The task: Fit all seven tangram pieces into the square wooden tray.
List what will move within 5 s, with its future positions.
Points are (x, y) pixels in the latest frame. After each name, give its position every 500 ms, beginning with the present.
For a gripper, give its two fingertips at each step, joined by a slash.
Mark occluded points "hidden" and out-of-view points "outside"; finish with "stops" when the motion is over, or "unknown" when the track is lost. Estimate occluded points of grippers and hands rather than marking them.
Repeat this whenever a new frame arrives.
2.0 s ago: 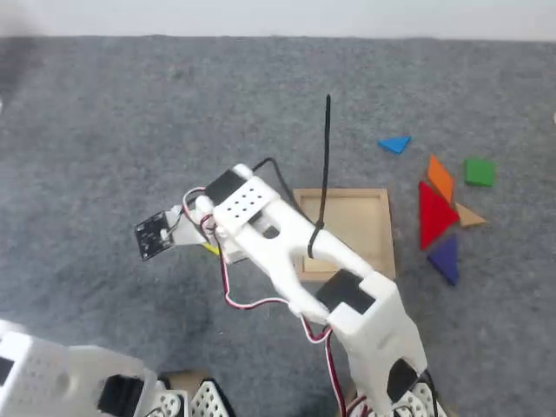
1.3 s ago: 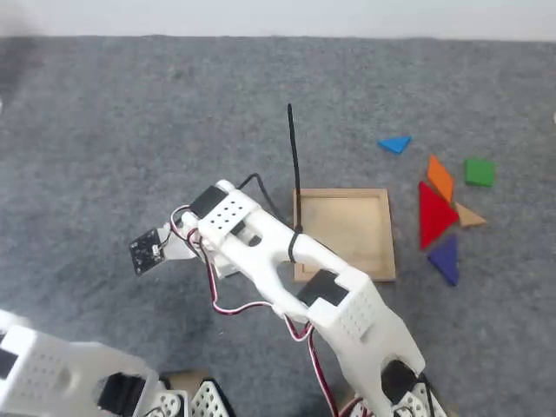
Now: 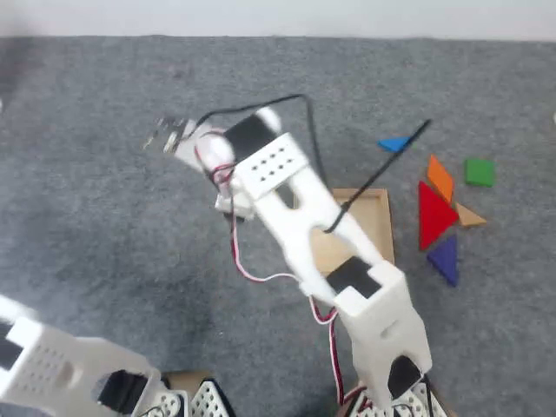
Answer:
large yellow triangle: hidden (261, 213) (261, 210) (261, 204) (261, 199) (265, 204) (271, 213) (268, 209) (265, 205) hidden hidden
left gripper: outside (42, 229)/(35, 222) (38, 231)/(32, 224) (33, 233)/(26, 226) (27, 235)/(21, 228) stops
right gripper: (261, 214)/(273, 192) (308, 200)/(322, 183) (315, 198)/(326, 180) (296, 203)/(300, 181) (276, 209)/(274, 182) (276, 210)/(268, 184) (284, 210)/(274, 186) (272, 215)/(271, 189) (260, 220)/(269, 191) (252, 222)/(267, 193) (247, 222)/(265, 194)

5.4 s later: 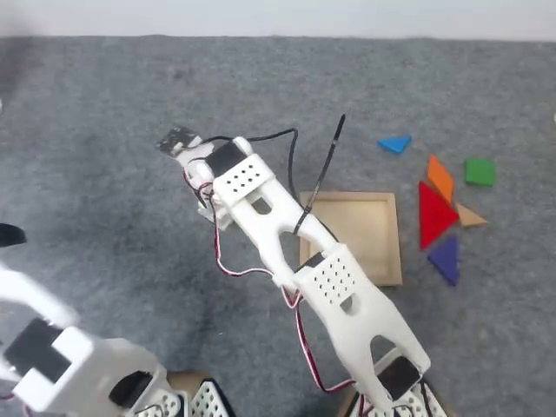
large yellow triangle: hidden (242, 205) (240, 206) (240, 206) (239, 206) (238, 207) (229, 179) (223, 165) (222, 170) (219, 173) (215, 177)
right gripper: (242, 222)/(263, 195) (225, 221)/(250, 193) (223, 220)/(252, 195) (223, 218)/(254, 195) (223, 222)/(250, 195) (223, 226)/(247, 195) (224, 224)/(245, 190) (224, 211)/(246, 182) (218, 185)/(249, 171) (213, 180)/(247, 171) (220, 202)/(246, 187)

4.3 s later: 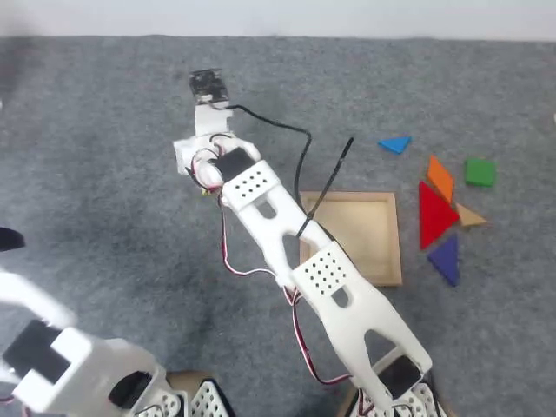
large yellow triangle: (222, 170) (216, 176) hidden hidden (223, 194) (232, 229) stops
left gripper: (23, 242)/(17, 235) (23, 242)/(17, 235) (22, 243)/(16, 236) (17, 247)/(12, 240) (15, 249)/(10, 242) (15, 249)/(10, 242) (15, 249)/(10, 242) (17, 245)/(11, 238) (35, 222)/(29, 214) (105, 206)/(95, 194) (225, 243)/(199, 212)
right gripper: (210, 175)/(248, 168) (217, 186)/(246, 176) (222, 221)/(245, 199) (219, 194)/(245, 177) (219, 204)/(246, 186) (210, 232)/(235, 209) (211, 218)/(236, 212) (211, 207)/(238, 214) (232, 193)/(259, 199) (348, 164)/(373, 167) (468, 271)/(485, 275)

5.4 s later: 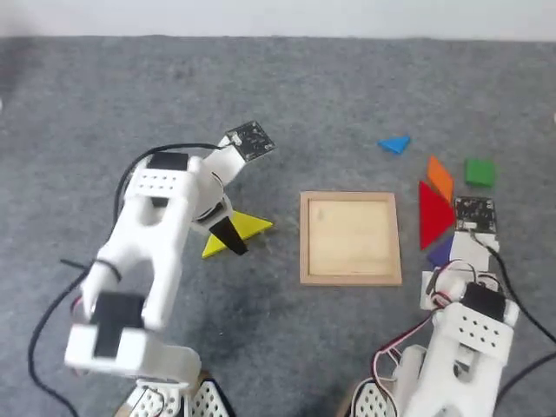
large yellow triangle: (232, 229) (232, 229) (232, 229) (232, 229) (233, 231) (234, 232) (235, 234) (242, 240) (242, 239) (242, 237) (242, 235)
left gripper: (243, 252)/(215, 208) (236, 255)/(218, 207) (242, 258)/(221, 208) (240, 252)/(222, 208) (242, 250)/(223, 209) (244, 249)/(225, 210) (247, 248)/(226, 211) (252, 259)/(229, 221) (254, 253)/(227, 220) (255, 247)/(226, 216) (254, 235)/(226, 205)

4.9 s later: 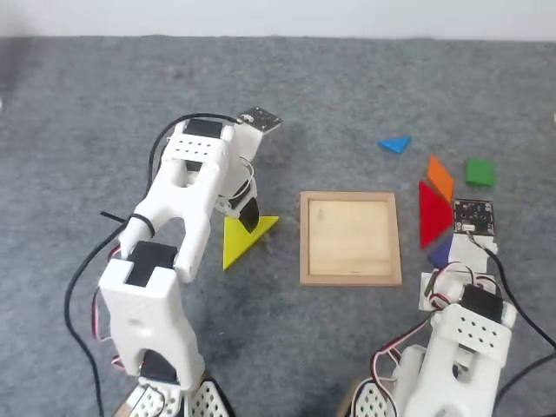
left gripper: (252, 232)/(226, 203) (262, 247)/(224, 211) (255, 242)/(222, 213) (255, 246)/(221, 214) (255, 250)/(220, 216) (256, 252)/(221, 217) (253, 253)/(221, 217) (244, 256)/(221, 214) (248, 240)/(223, 204) (247, 246)/(223, 208) (249, 249)/(226, 213)

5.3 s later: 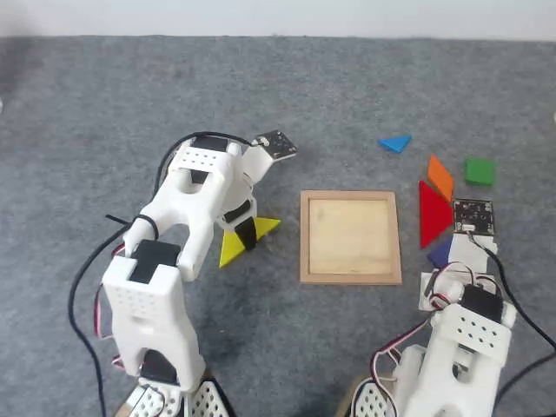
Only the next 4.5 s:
large yellow triangle: (242, 235) (251, 247) (260, 259) (261, 263) (256, 262) (261, 241) (294, 228) (324, 216) (333, 210) (329, 218)
left gripper: (251, 249)/(228, 215) (258, 260)/(238, 228) (264, 270)/(247, 240) (272, 274)/(252, 245) (271, 271)/(251, 245) (280, 245)/(259, 228) (311, 231)/(288, 219) (338, 220)/(315, 209) (346, 215)/(321, 203) (343, 222)/(319, 209)

